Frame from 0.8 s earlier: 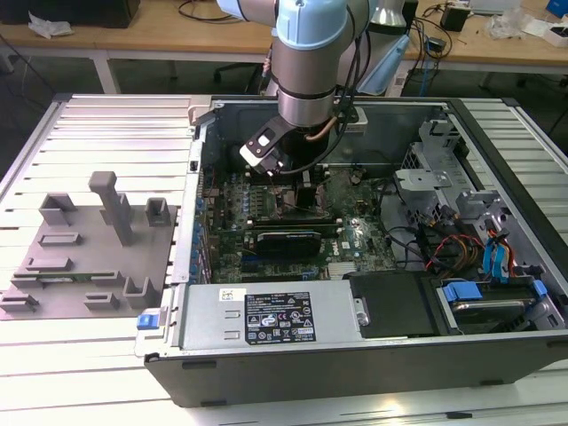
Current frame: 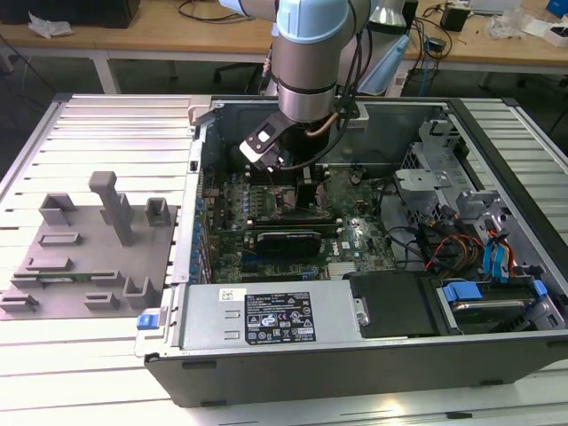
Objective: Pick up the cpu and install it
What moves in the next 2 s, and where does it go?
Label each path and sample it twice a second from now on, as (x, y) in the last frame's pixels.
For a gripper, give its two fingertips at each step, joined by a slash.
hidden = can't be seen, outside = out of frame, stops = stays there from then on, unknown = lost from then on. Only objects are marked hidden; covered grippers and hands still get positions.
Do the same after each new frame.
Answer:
gripper: (301, 210)/(298, 188) (301, 208)/(298, 190) (300, 202)/(299, 198) stops

